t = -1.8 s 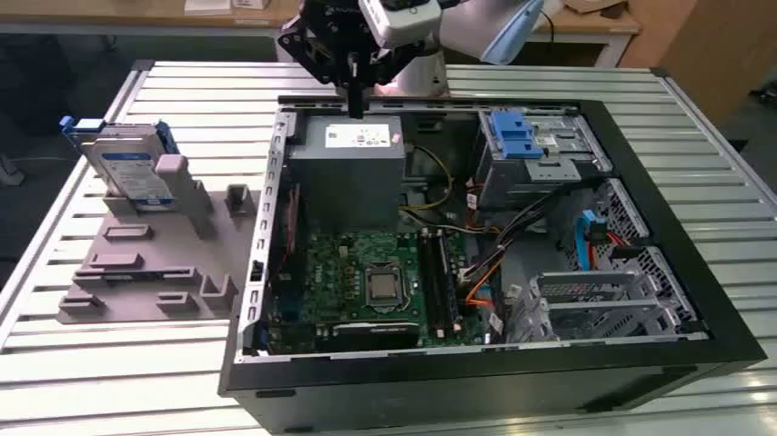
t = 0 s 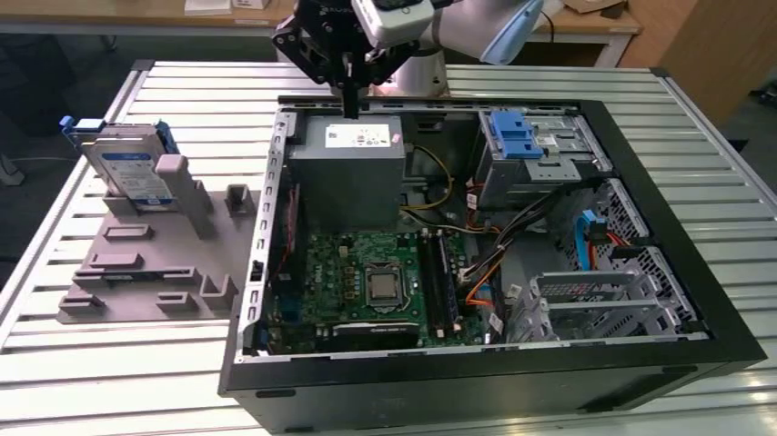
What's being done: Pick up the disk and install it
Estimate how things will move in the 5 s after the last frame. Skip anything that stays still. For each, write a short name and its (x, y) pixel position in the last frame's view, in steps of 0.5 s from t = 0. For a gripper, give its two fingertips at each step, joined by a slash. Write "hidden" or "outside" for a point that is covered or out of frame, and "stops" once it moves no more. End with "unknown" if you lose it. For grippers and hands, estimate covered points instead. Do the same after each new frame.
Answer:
black robot gripper: (347, 116)/(354, 116) (346, 117)/(353, 117) (344, 117)/(352, 117) (343, 117)/(350, 117) (340, 117)/(347, 117) (335, 117)/(342, 117) (331, 117)/(339, 117) (329, 117)/(336, 117) stops

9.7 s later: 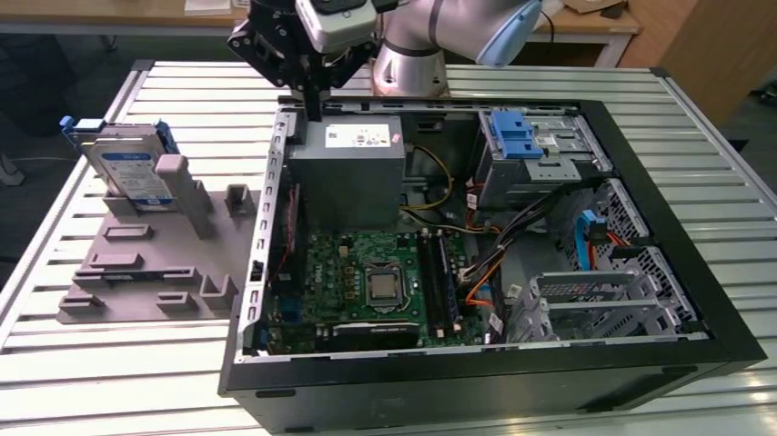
black robot gripper: (311, 120)/(318, 120) (309, 120)/(316, 120) (307, 120)/(314, 120) (305, 121)/(312, 121) (303, 121)/(310, 121) (301, 121)/(308, 121) (299, 122)/(306, 122) (297, 122)/(304, 122) (294, 122)/(302, 122) stops

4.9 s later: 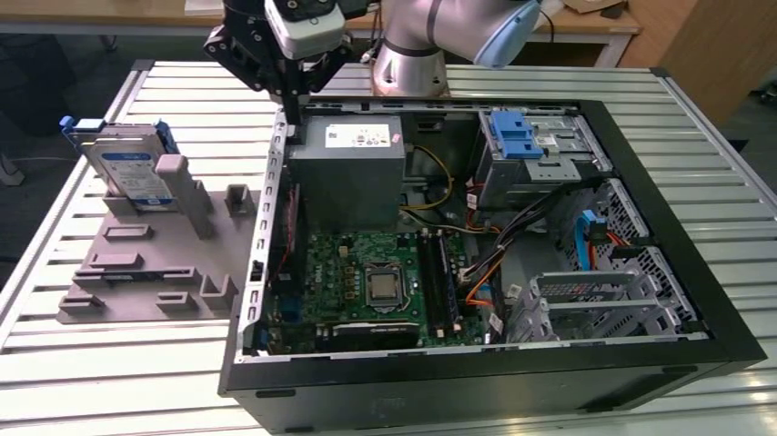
black robot gripper: (290, 124)/(297, 124) (288, 124)/(296, 124) (286, 124)/(294, 124) (284, 125)/(292, 125) (282, 125)/(290, 125) (280, 126)/(287, 126) (278, 126)/(285, 126) (276, 126)/(284, 126) stops

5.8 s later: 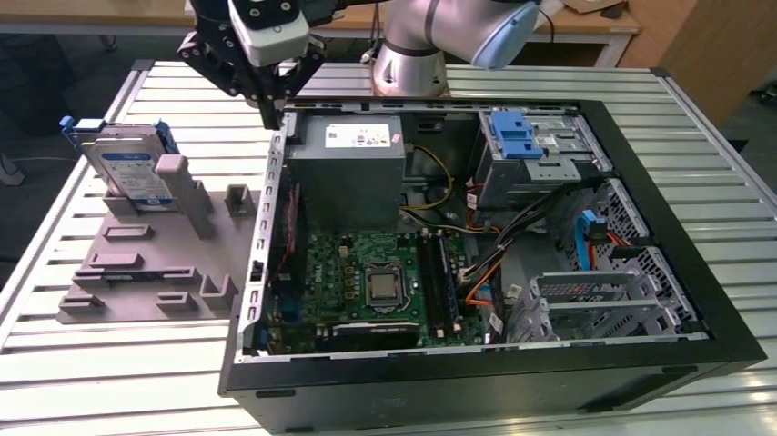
black robot gripper: (268, 128)/(276, 128) (265, 128)/(272, 128) (263, 128)/(270, 128) (262, 128)/(270, 128) (260, 128)/(267, 128) (257, 128)/(265, 128) (255, 128)/(262, 128) (253, 129)/(260, 129) (251, 129)/(258, 129) stops

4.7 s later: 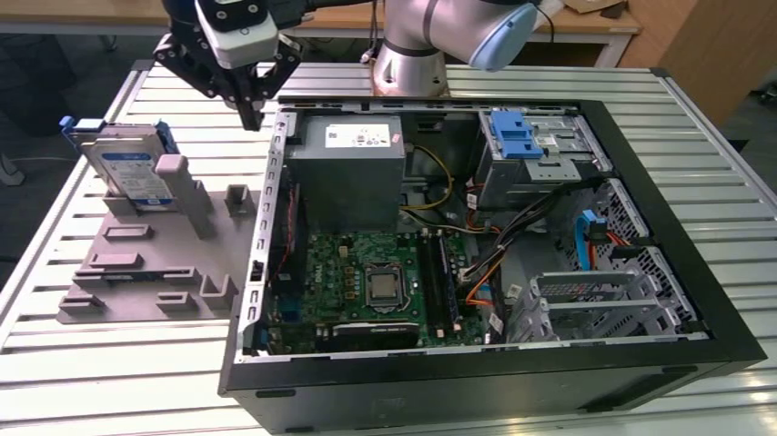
black robot gripper: (248, 130)/(255, 130) (246, 130)/(253, 130) (244, 130)/(251, 130) (242, 130)/(250, 130) (240, 131)/(248, 131) (238, 131)/(245, 131) (236, 131)/(243, 131) (231, 131)/(240, 131) (229, 132)/(236, 132) stops

